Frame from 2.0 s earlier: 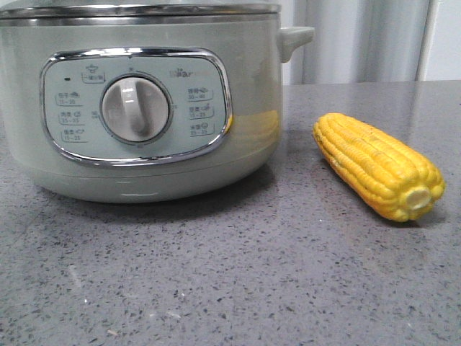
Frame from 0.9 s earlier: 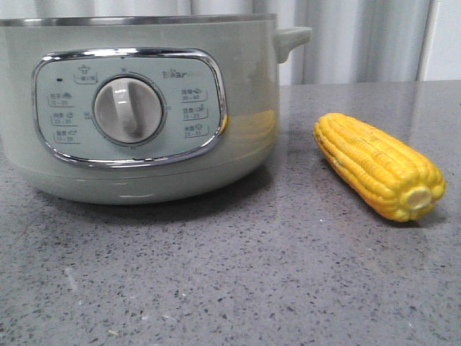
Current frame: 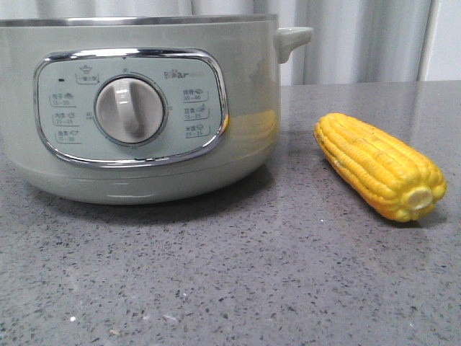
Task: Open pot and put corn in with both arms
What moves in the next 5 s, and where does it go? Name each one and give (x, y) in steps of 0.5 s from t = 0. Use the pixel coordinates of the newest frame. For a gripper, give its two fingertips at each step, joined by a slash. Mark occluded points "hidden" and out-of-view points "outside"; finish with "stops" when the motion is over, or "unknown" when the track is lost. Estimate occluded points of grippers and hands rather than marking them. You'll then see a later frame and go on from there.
yellow corn cob: (379, 166) (379, 166) (379, 166) (379, 166) (379, 166) (379, 166) (379, 166) (379, 166) (379, 166) (376, 164) (384, 147)
right black gripper: outside outside outside outside outside outside outside outside outside (364, 159)/(427, 166) (378, 160)/(440, 157)

